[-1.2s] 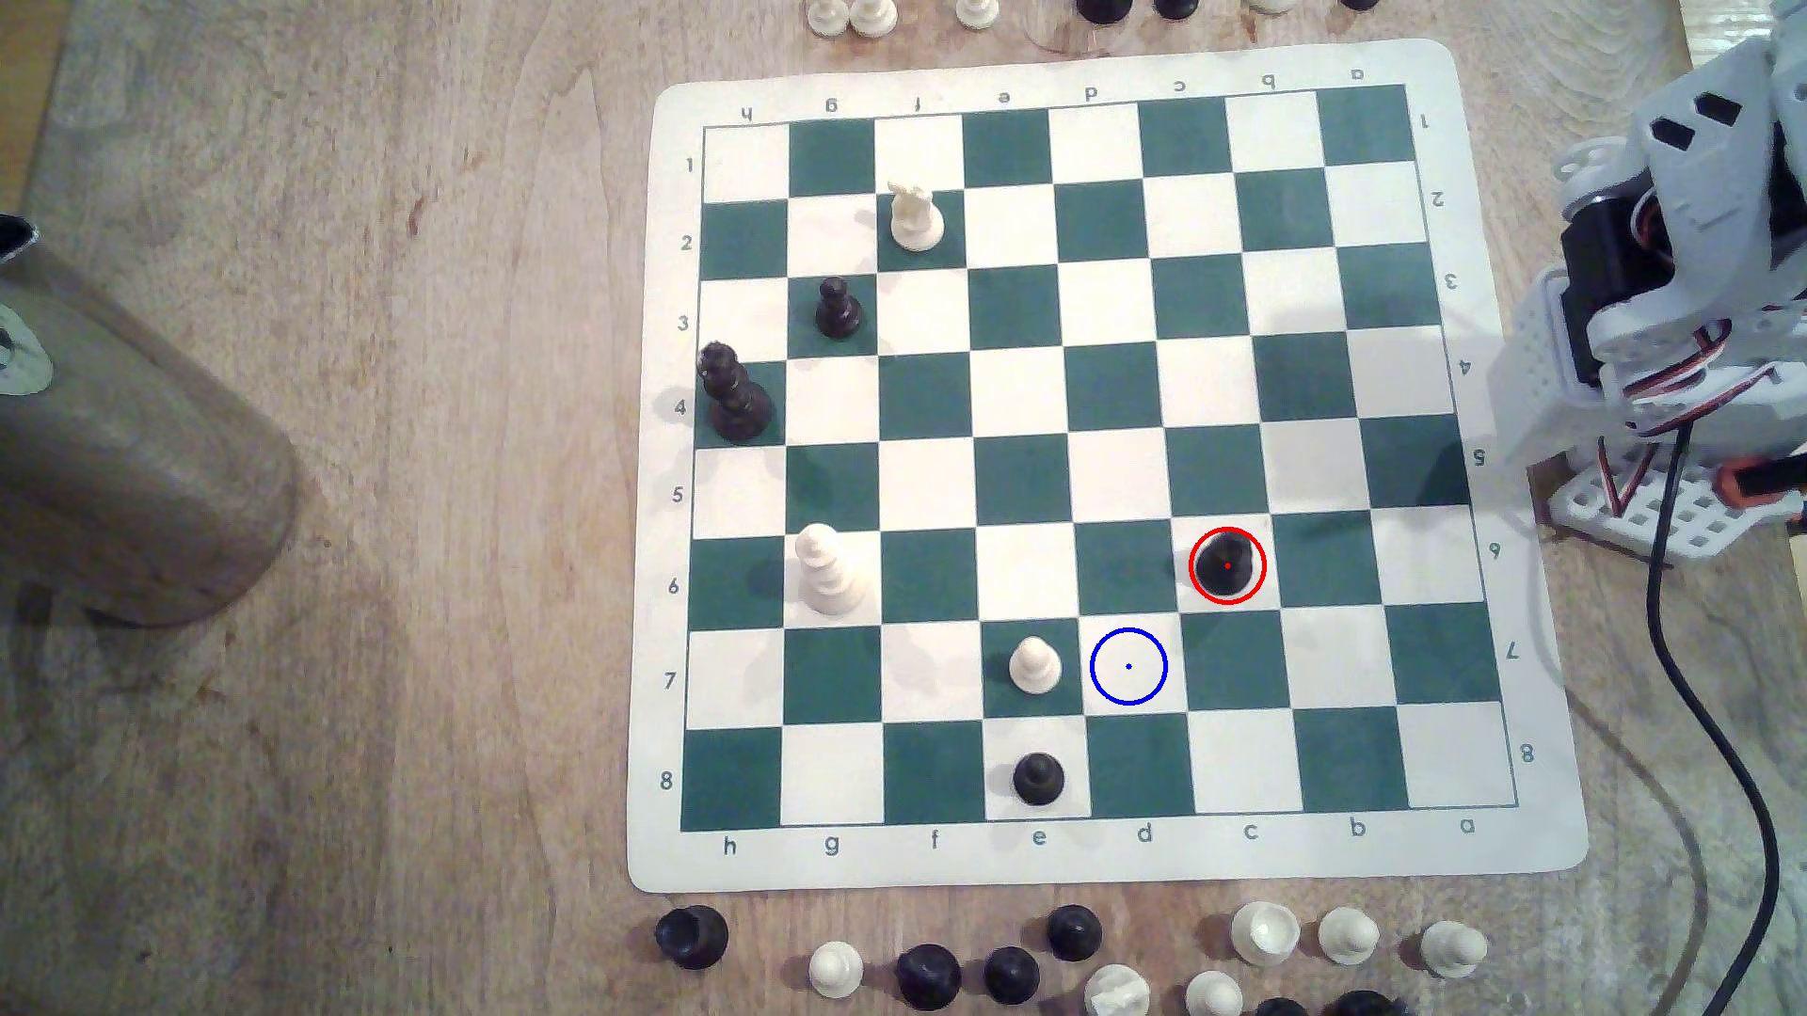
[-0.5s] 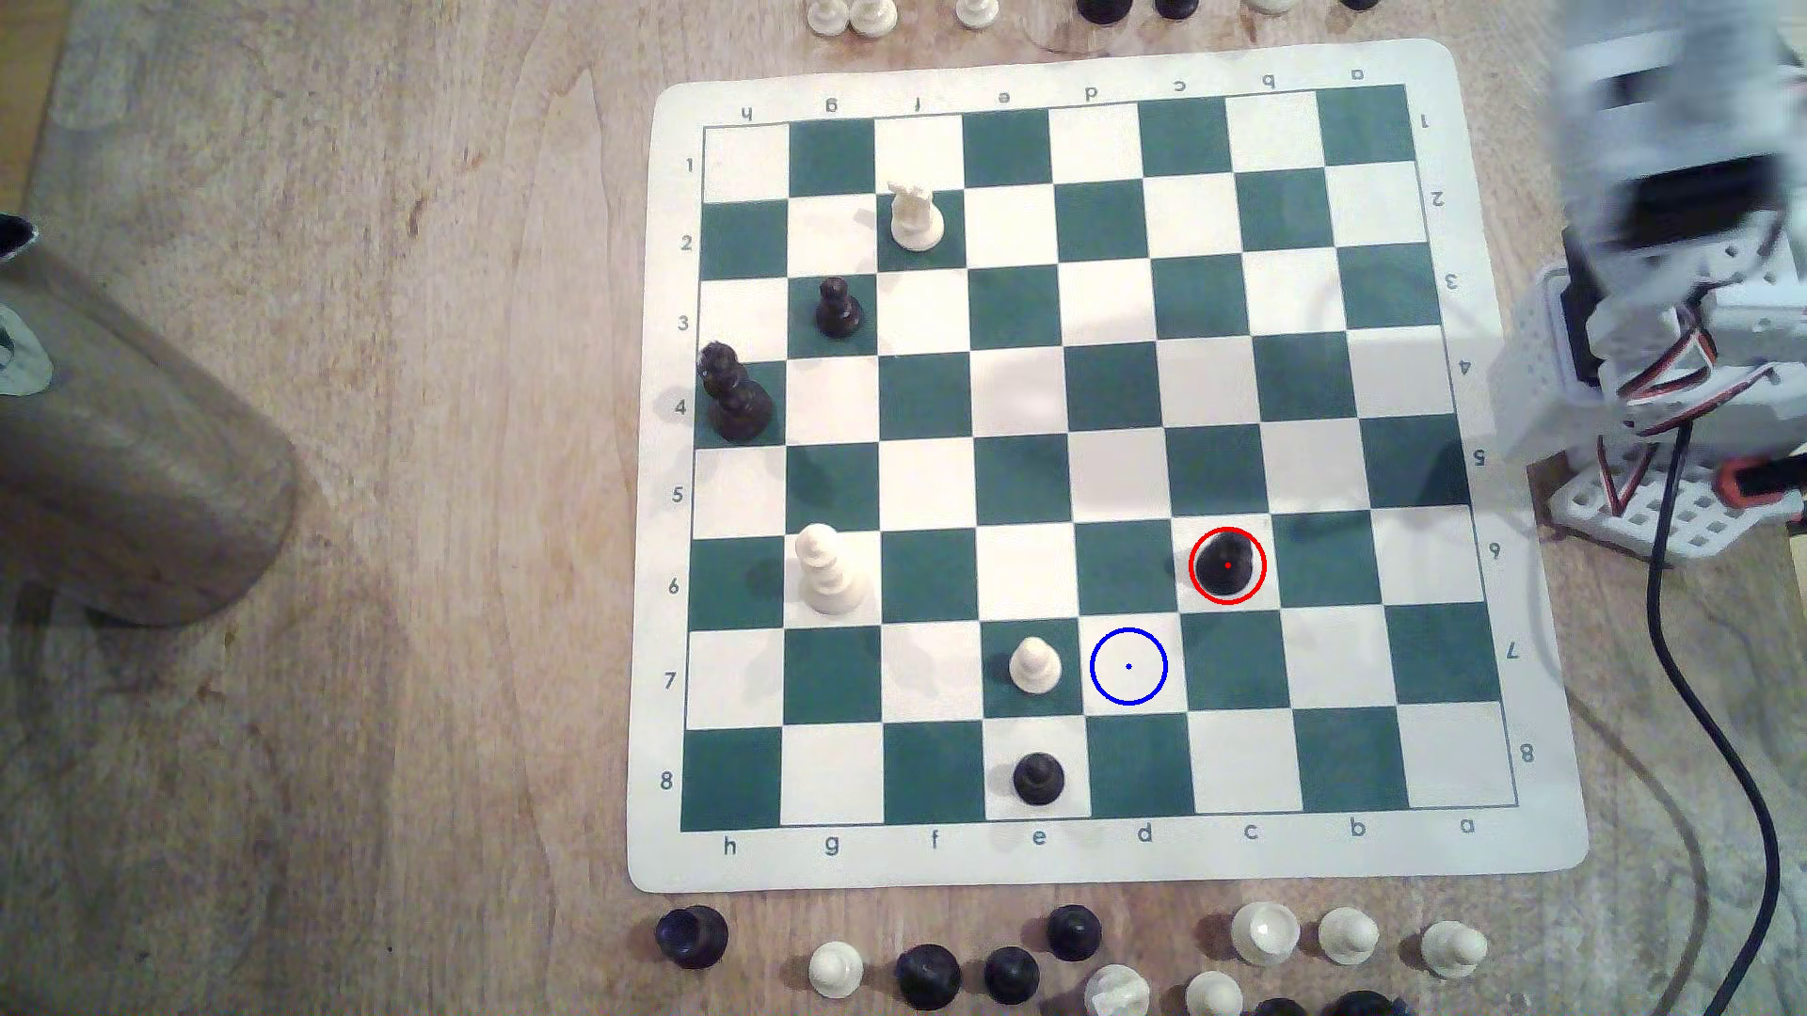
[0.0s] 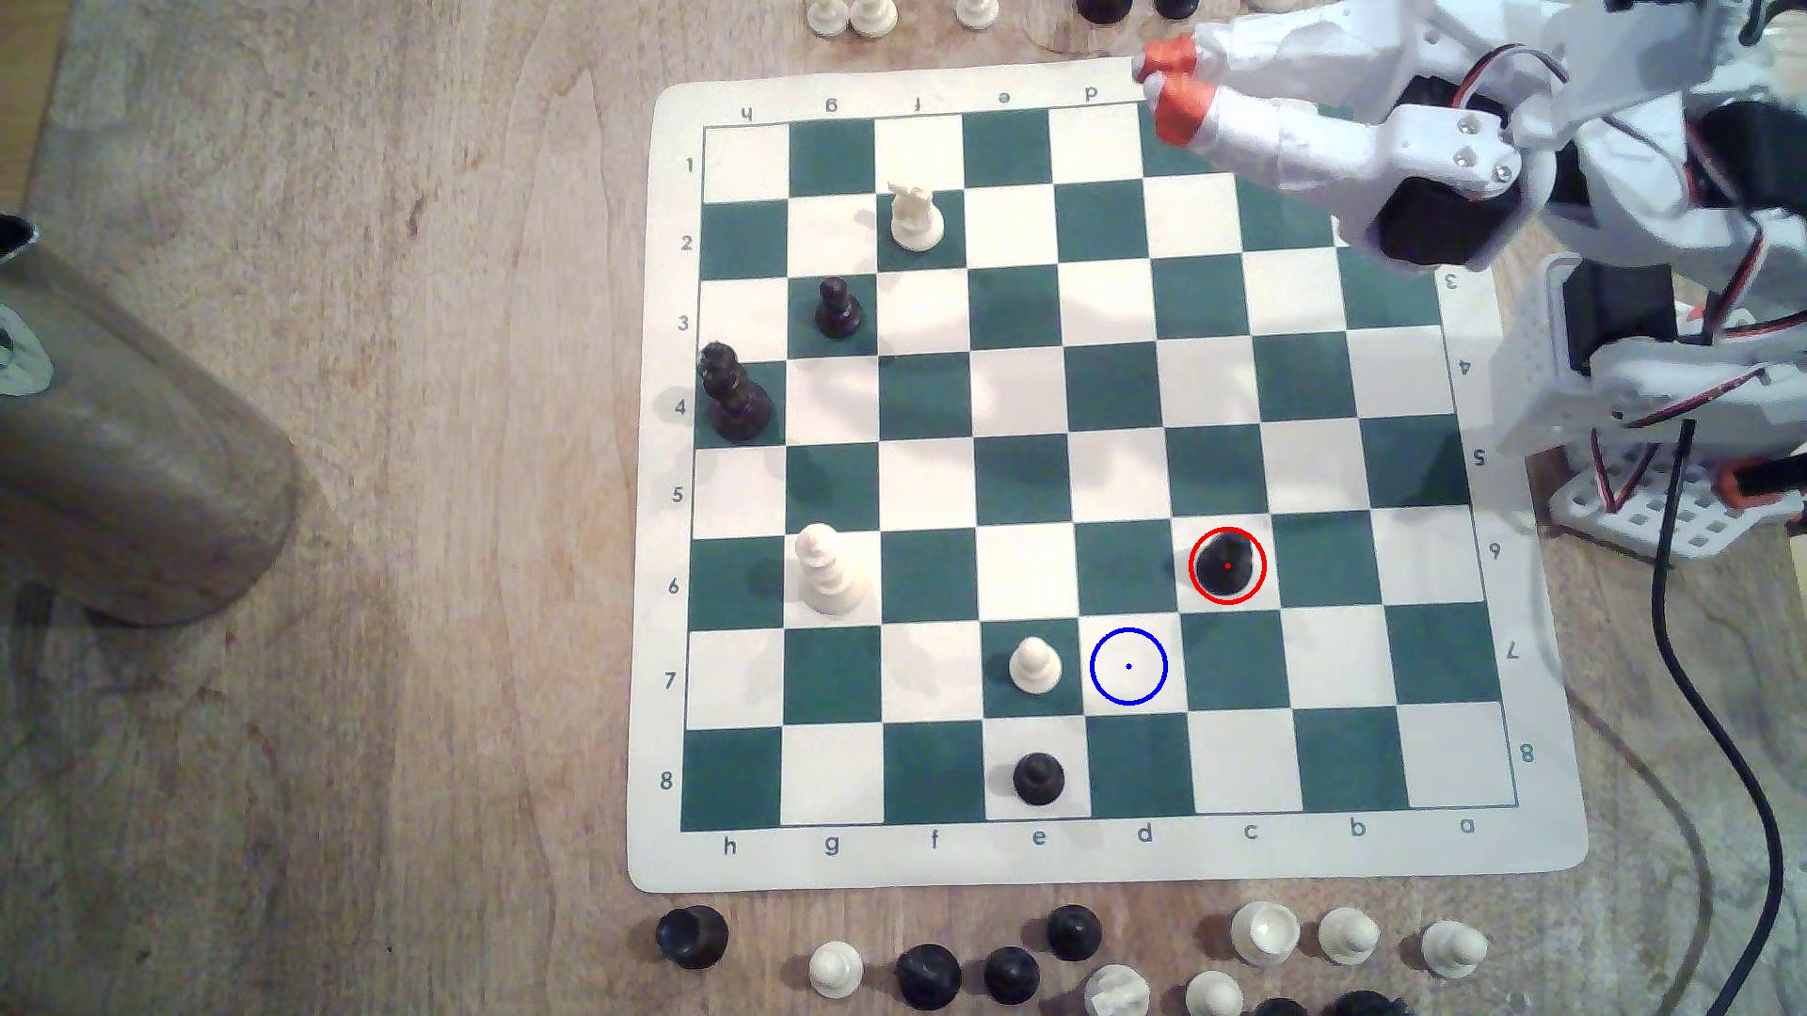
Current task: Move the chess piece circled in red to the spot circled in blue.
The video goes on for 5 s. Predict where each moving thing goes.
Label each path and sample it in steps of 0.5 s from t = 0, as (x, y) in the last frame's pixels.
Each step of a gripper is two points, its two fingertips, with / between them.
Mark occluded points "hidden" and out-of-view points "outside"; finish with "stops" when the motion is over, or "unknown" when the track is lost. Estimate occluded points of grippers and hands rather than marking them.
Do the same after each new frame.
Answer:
black chess piece: (1225, 562) (1225, 562) (1225, 562) (1225, 562) (1225, 562) (1225, 562) (1211, 575) (1176, 608) (1141, 641) (1131, 663) (1134, 666)
gripper: (1127, 96)/(1127, 99) (1223, 295)/(1229, 329) (1264, 420)/(1289, 478) (1239, 494)/(1268, 549) (1225, 528)/(1250, 575) (1206, 547)/(1227, 588) (1212, 553)/(1224, 574) (1200, 538)/(1211, 560) (1124, 628)/(1135, 650) (1122, 652)/(1133, 673) (1119, 657)/(1142, 700)

